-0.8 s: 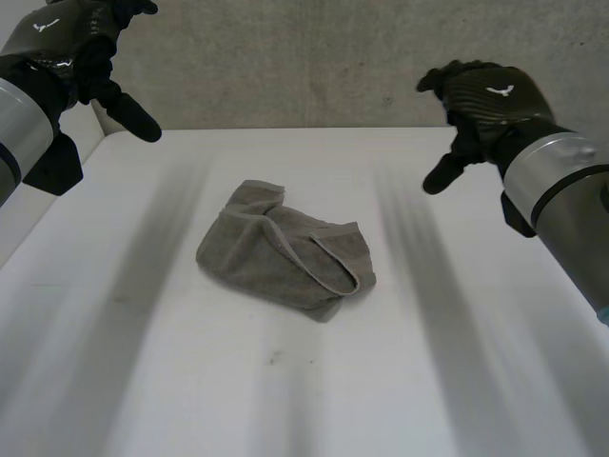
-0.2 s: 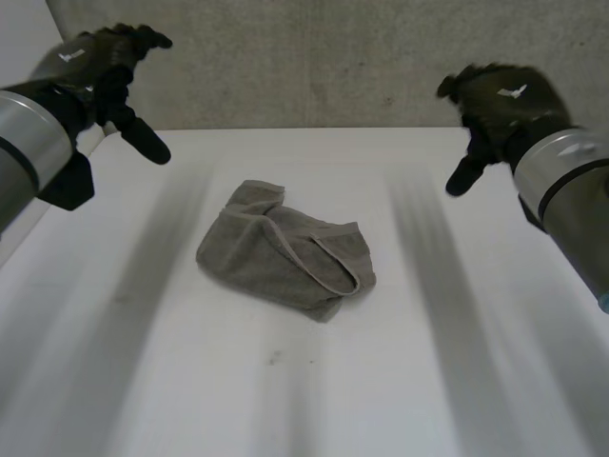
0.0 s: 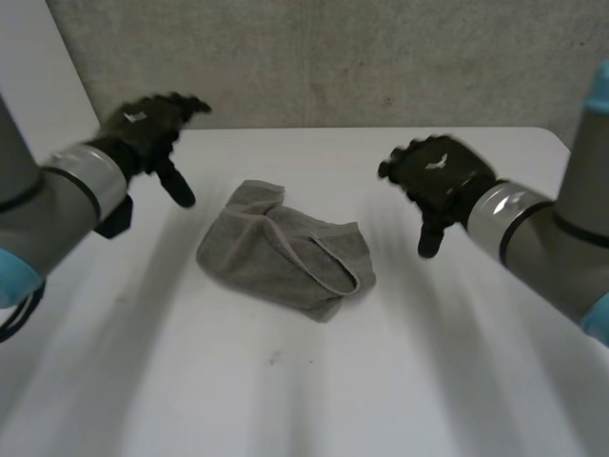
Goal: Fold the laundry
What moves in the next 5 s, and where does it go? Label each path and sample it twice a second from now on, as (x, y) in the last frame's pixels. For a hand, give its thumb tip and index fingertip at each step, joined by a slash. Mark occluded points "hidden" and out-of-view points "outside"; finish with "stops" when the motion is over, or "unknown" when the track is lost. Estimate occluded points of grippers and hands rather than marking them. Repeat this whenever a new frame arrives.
gray towel: (284, 255) (284, 255) (299, 267) (305, 273) (305, 273) (310, 270) (314, 256) (312, 231) (310, 205) (311, 230) (317, 280)
left robot hand: (188, 202)/(207, 109) (238, 253)/(264, 204) (270, 350)/(300, 283) (274, 322)/(316, 255) (285, 274)/(317, 238) (285, 270)/(302, 253) (260, 260)/(272, 243) (228, 239)/(240, 217) (196, 219)/(207, 191) (184, 272)/(196, 246) (171, 299)/(186, 273)
right robot hand: (425, 252)/(383, 172) (341, 274)/(319, 253) (383, 253)/(366, 229) (407, 250)/(391, 225) (412, 256)/(395, 232) (417, 257)/(403, 234) (423, 251)/(410, 229) (425, 238)/(411, 215) (427, 224)/(412, 201) (451, 265)/(436, 243) (484, 287)/(466, 268)

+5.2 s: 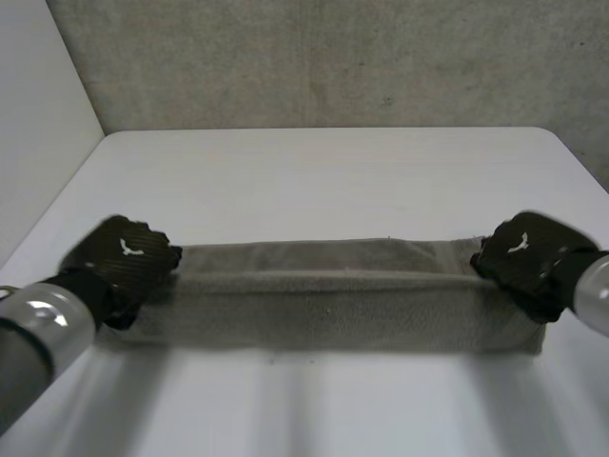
gray towel: (321, 297) (328, 81) (313, 197) (318, 279) (316, 290) (309, 282) (309, 283) (363, 289) (388, 294) (340, 299) (346, 301)
left robot hand: (162, 289)/(178, 263) (116, 11)/(122, 0) (153, 208)/(162, 192) (164, 282)/(176, 263) (169, 253)/(179, 233) (147, 225)/(162, 163) (136, 236)/(145, 145) (144, 249)/(147, 156) (145, 248)/(148, 153) (153, 255)/(158, 161) (164, 258)/(171, 164)
right robot hand: (495, 281)/(476, 263) outside (459, 288)/(444, 271) (475, 281)/(460, 264) (458, 249)/(444, 230) (476, 211)/(461, 153) (499, 267)/(481, 204) (564, 285)/(552, 244) (511, 195)/(494, 147) (303, 326)/(250, 270) (454, 332)/(441, 293)

